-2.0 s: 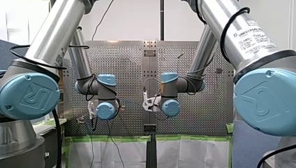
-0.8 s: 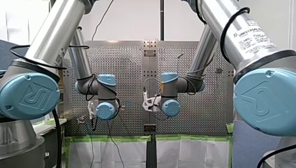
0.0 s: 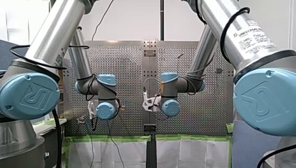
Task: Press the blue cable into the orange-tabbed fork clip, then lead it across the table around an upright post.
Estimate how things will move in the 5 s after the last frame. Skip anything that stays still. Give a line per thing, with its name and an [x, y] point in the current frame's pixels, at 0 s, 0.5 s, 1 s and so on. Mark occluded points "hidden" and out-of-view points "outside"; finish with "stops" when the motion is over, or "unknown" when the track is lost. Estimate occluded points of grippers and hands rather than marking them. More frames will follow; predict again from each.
robot's left gripper: [116, 102] [116, 102] [116, 102] [116, 102] [116, 102] [116, 104] [116, 104] [116, 104] [116, 104] [124, 102] [119, 97]
robot's right gripper: [159, 99] [159, 99] [159, 99] [159, 99] [159, 99] [158, 101] [154, 108] [154, 108] [154, 108] [150, 102] [151, 92]

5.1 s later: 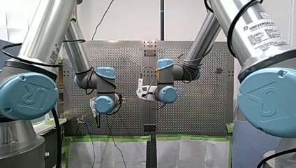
blue cable: [111, 129] [108, 134] [108, 136] [104, 137] stops
robot's left gripper: [119, 98] [117, 105] [113, 106] [109, 107] [108, 115] [108, 116] [108, 115] [107, 114] [106, 114] [107, 118] [105, 118]
robot's right gripper: [151, 92] [148, 99] [147, 107] [146, 117] [147, 118] [147, 116] stops

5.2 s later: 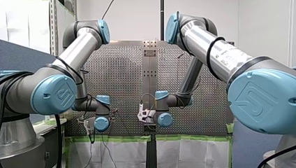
blue cable: [103, 137] [103, 137] [103, 136] [103, 136] [102, 136] [101, 136] [101, 136] [103, 136] [106, 136] [110, 136] [110, 135]
robot's right gripper: [148, 113] [150, 113] [154, 110] [158, 107] [160, 107] [160, 108] [160, 108] stops

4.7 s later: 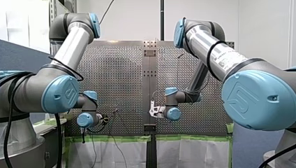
robot's left gripper: [106, 119] [109, 112] [113, 112] [111, 112] [111, 113] [112, 113] [117, 111] [125, 108] [123, 109] [121, 113] [122, 111]

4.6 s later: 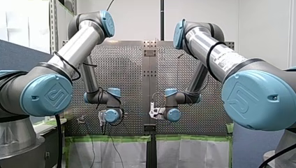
blue cable: [110, 135] [110, 135] [110, 135] [110, 134] [110, 133] [112, 128] [112, 123] [113, 119] [114, 116] [114, 114] [115, 112]
robot's left gripper: [121, 112] [122, 111] [121, 110] [120, 111] [122, 108] [126, 98] [127, 88] [131, 73] [134, 66] [136, 53] [140, 45]
robot's right gripper: [160, 112] [160, 112] [159, 112] [159, 112] [159, 109] [158, 97] [158, 86] [160, 70] [162, 52] [164, 46] [169, 44]

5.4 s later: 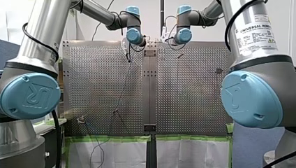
blue cable: [115, 111] [116, 110] [116, 109] [117, 108] [118, 108] [119, 108] [119, 109] [120, 110] [121, 109] stops
robot's left gripper: [143, 42] [149, 40] [154, 37] [161, 40] [166, 46] [170, 50] [169, 56] [169, 62] stops
robot's right gripper: [175, 41] [181, 39] [188, 39] [194, 39] [198, 43] [203, 43] [203, 48] [202, 55] [201, 64] [201, 82] [202, 84]

